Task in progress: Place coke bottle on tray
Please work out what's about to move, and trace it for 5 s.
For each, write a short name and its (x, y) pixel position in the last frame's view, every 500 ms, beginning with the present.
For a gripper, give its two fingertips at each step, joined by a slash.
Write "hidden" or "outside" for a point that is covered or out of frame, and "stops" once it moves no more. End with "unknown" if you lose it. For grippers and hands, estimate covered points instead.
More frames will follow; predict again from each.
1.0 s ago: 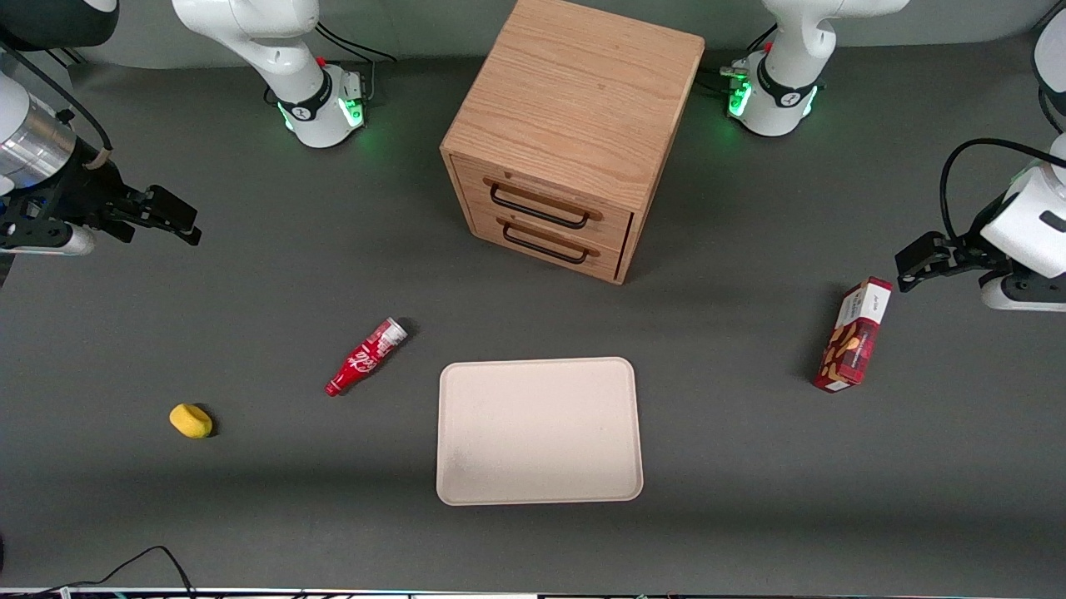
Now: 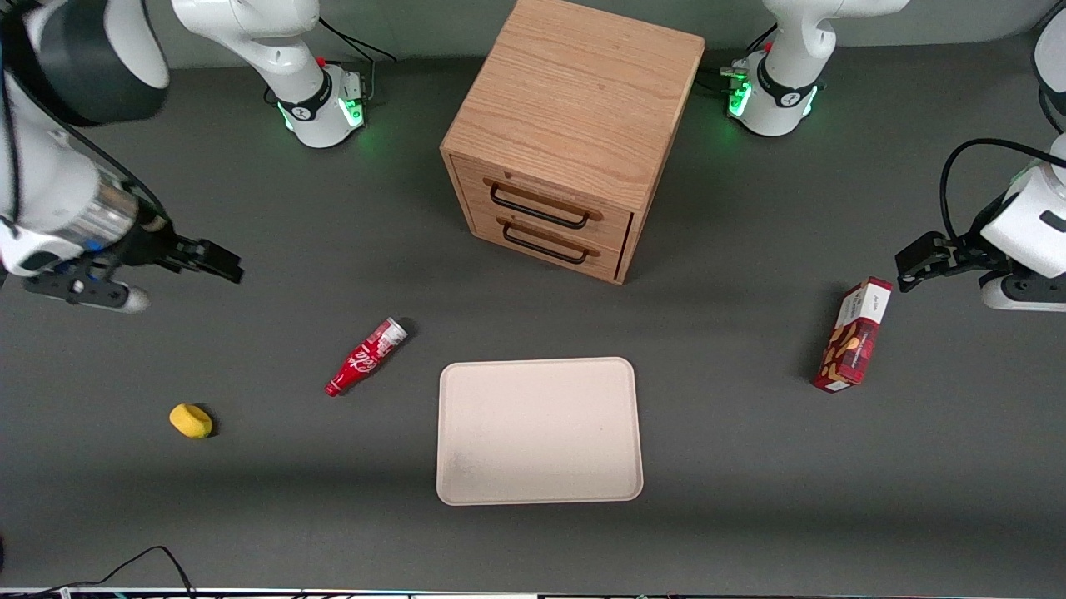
red coke bottle: (368, 356) (368, 356) (368, 356) (368, 356) (368, 356) (368, 356) (365, 362) (362, 369) (359, 376) (406, 401) (449, 414)
gripper: (187, 269)/(241, 279) (310, 309)/(352, 337) (359, 332)/(391, 361) (358, 330)/(387, 357) (354, 339)/(381, 365) (365, 344)/(386, 364) (368, 350)/(384, 365) (369, 353)/(388, 368) (346, 365)/(374, 375) (413, 387)/(443, 385) (442, 411)/(468, 407)

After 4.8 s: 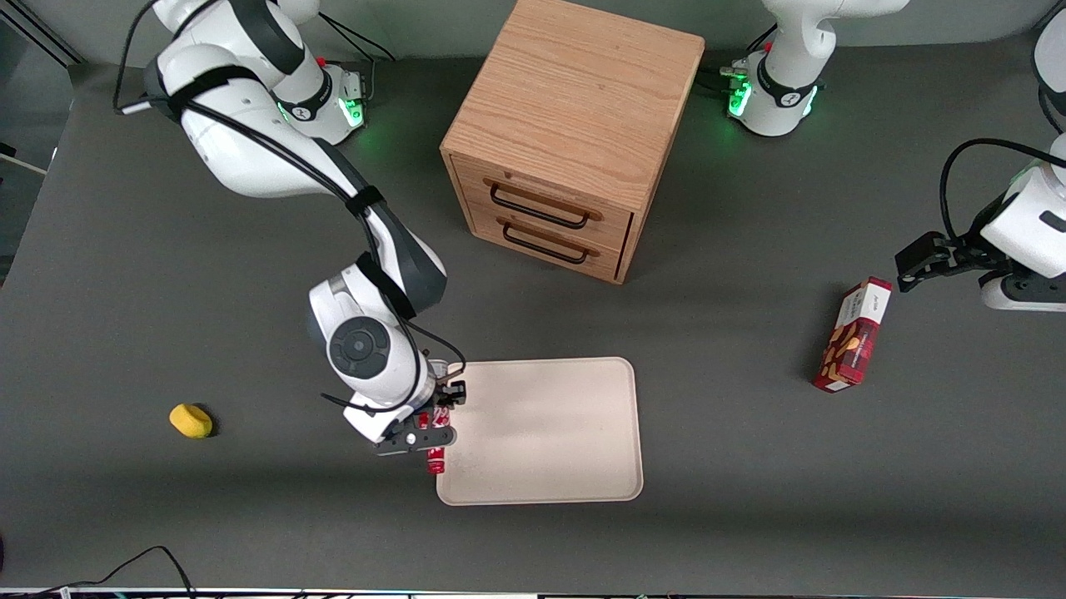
red coke bottle: (436, 414) (465, 414) (463, 417) (462, 420) (468, 421) stops
gripper: (424, 409)/(452, 405) (452, 412)/(478, 407) (448, 418)/(473, 414) (446, 418)/(476, 414) (441, 419)/(484, 412) (438, 421)/(483, 414) (433, 417)/(480, 411) (351, 382)/(404, 390) (237, 327)/(295, 332) (171, 278)/(232, 278) (180, 270)/(238, 270)

